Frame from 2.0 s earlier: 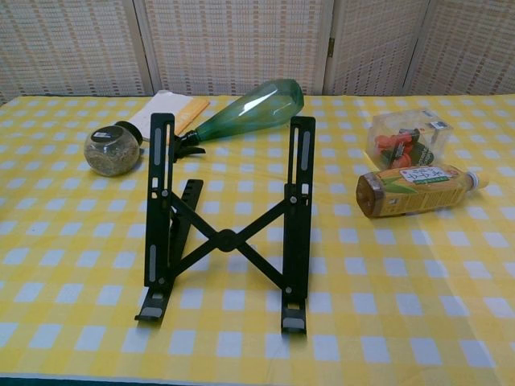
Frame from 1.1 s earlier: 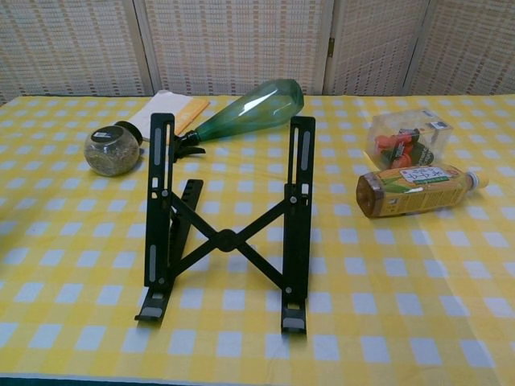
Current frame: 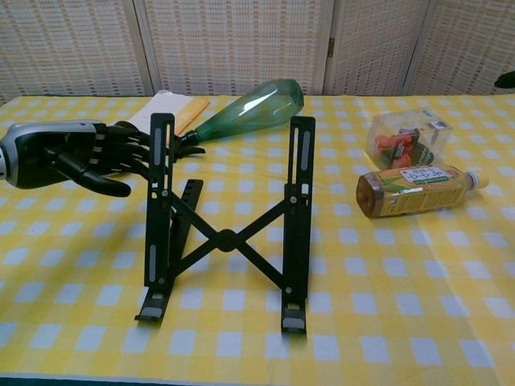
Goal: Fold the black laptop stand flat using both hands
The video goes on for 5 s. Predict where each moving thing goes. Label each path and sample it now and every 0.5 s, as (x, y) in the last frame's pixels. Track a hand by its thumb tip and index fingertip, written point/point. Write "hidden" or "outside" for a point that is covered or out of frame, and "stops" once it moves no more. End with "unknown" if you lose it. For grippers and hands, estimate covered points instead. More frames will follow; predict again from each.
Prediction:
black folding laptop stand: (227, 228) (221, 231) (207, 241) (203, 249) (202, 252) (202, 255) (204, 264) (204, 264) (204, 264) (204, 264) (201, 268)
left robot hand: (130, 191)/(164, 145) (134, 191)/(162, 171) (86, 213)/(133, 184) (64, 235)/(125, 215) (56, 228)/(134, 190) (50, 230)/(136, 179) (59, 249)/(142, 193) (52, 282)/(129, 220) (84, 293)/(137, 244) (112, 290)/(155, 248) (117, 292)/(155, 258)
right robot hand: (513, 170)/(495, 84) (422, 189)/(370, 107) (348, 199)/(290, 122) (296, 245)/(233, 162) (303, 250)/(240, 185) (312, 251)/(251, 198) (327, 269)/(256, 205) (372, 212)/(267, 132) (379, 213)/(270, 127) (375, 225)/(268, 139) (372, 236)/(266, 149)

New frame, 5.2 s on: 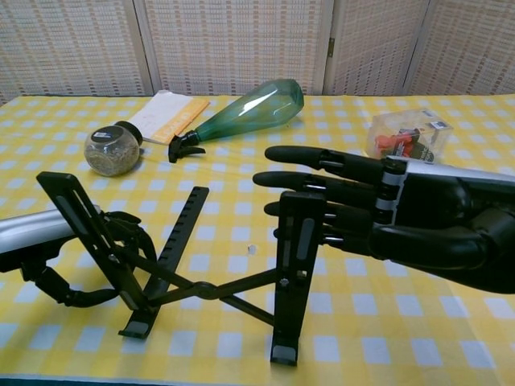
black folding laptop stand: (200, 270) (203, 273) (203, 273) (208, 260) (224, 265) (227, 270) stops
left robot hand: (117, 293)/(154, 264) (109, 287)/(158, 231) (80, 251)/(136, 175) (58, 221)/(112, 144) (54, 202)/(105, 123) (87, 197)/(140, 123) (136, 214)/(193, 144) (164, 225)/(217, 154) (168, 230)/(217, 160) (167, 235)/(213, 166) (169, 239)/(215, 169)
right robot hand: (370, 240)/(265, 153) (352, 264)/(269, 170) (303, 272)/(246, 180) (275, 236)/(242, 160) (339, 167)/(315, 102) (390, 153)/(350, 55) (366, 222)/(335, 180) (339, 269)/(320, 248) (326, 282)/(309, 262) (316, 289)/(299, 269) (299, 287)/(283, 269)

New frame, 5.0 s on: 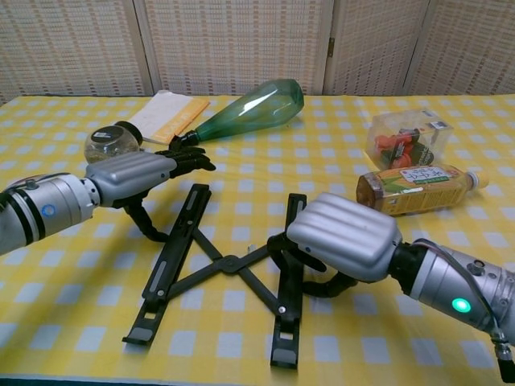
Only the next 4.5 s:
black folding laptop stand: (228, 270) (228, 273) (229, 278) (230, 281) (230, 281) (232, 277) (236, 273) (243, 272) stops
left robot hand: (169, 239)/(215, 169) (187, 248)/(235, 174) (193, 246)/(239, 169) (166, 222)/(206, 144) (154, 218)/(191, 140) (150, 216)/(187, 139) (146, 214)/(182, 136) (121, 199)/(153, 116) (51, 169)/(74, 79) outside
right robot hand: (299, 287)/(283, 269) (277, 284)/(259, 267) (272, 287)/(239, 263) (284, 298)/(198, 253) (271, 295)/(184, 266) (260, 289)/(194, 268) (257, 280)/(203, 261) (308, 248)/(228, 199) (431, 175)/(373, 93) outside

